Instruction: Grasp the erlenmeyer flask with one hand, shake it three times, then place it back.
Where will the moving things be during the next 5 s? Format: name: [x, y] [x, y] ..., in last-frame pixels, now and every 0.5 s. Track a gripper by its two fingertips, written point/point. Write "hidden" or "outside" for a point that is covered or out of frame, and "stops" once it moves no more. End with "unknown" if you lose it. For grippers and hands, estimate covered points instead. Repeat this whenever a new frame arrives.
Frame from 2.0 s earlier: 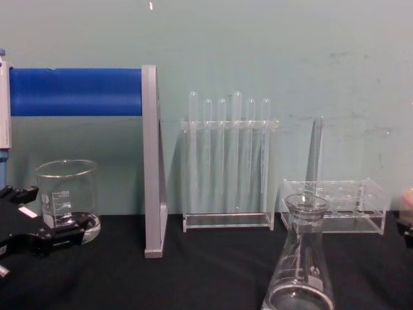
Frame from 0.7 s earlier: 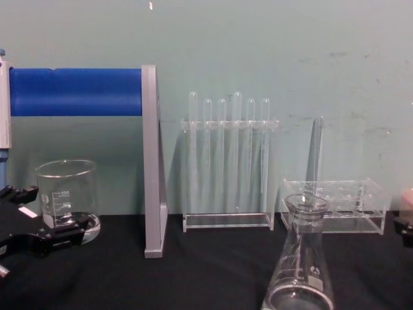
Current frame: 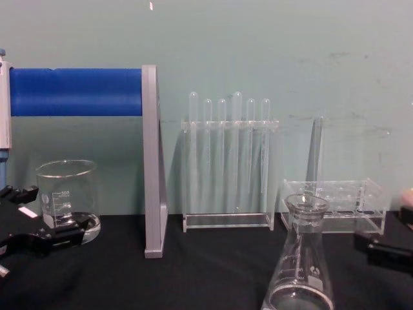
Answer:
glass erlenmeyer flask: [300, 273] [300, 273] [300, 273] [300, 273] [300, 273] [300, 273] [300, 273] [304, 255] [313, 211] [316, 203] [315, 205]
robot's right gripper: [358, 235]/[404, 210] [329, 242]/[372, 216] [300, 237]/[342, 210] [279, 231]/[320, 207] [271, 228]/[312, 206] [273, 227]/[310, 206] [282, 221]/[301, 211] [285, 212]/[303, 202] [296, 153]/[317, 145] [303, 143]/[324, 135] [301, 147]/[322, 140]

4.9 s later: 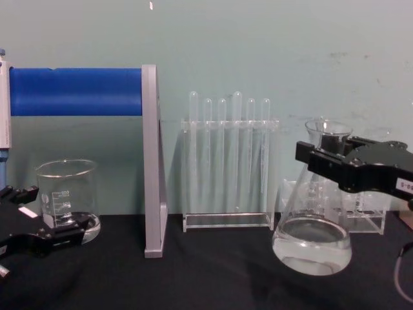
glass erlenmeyer flask: [316, 205] [310, 209] [261, 230] [223, 250] [260, 229] [322, 201] [357, 189] [324, 197] [264, 220] [259, 223] [294, 207]
robot's right gripper: [302, 147]/[323, 139] [294, 150]/[315, 142] [243, 167]/[265, 157] [193, 188]/[216, 174] [237, 168]/[259, 158] [312, 141]/[333, 135] [352, 134]/[374, 129] [308, 140]/[329, 133] [235, 161]/[256, 150] [218, 169]/[239, 156] [277, 148]/[298, 139]

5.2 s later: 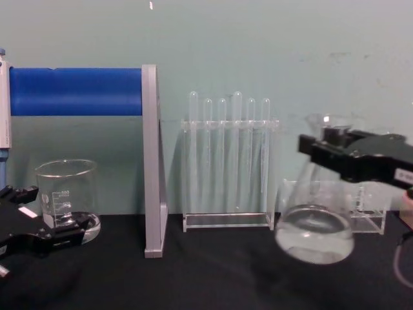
glass erlenmeyer flask: [319, 195] [369, 179] [330, 187] [292, 196] [249, 213] [247, 223] [294, 202] [340, 184] [374, 181] [369, 184] [346, 192]
robot's right gripper: [303, 139]/[323, 132] [360, 125]/[381, 120] [354, 125]/[375, 120] [277, 136]/[298, 128] [231, 148]/[252, 138] [215, 162]/[236, 150] [269, 143]/[290, 134] [327, 127]/[348, 121] [368, 126]/[389, 121] [357, 129]/[378, 124] [316, 137]/[336, 131]

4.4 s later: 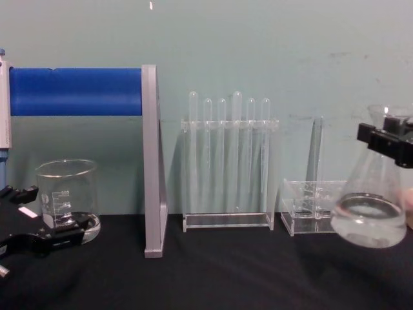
glass erlenmeyer flask: [374, 182] [351, 191] [327, 199] [312, 215] [304, 242] [300, 258] [297, 268] stops
robot's right gripper: [362, 128]/[384, 123] [321, 137]/[342, 130] [302, 139]/[323, 132] [299, 158]/[319, 151] [289, 188]/[308, 181] [283, 204]/[303, 195] [280, 215]/[300, 206] [279, 219]/[298, 210] [279, 219]/[298, 209] [270, 223]/[308, 204] [268, 224]/[311, 204]

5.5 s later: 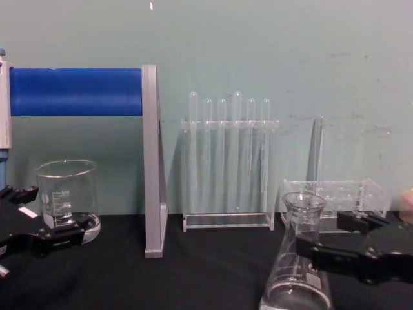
robot's right gripper: [299, 240]/[340, 216] [349, 242]/[390, 218] [376, 216]/outside [381, 218]/outside stops

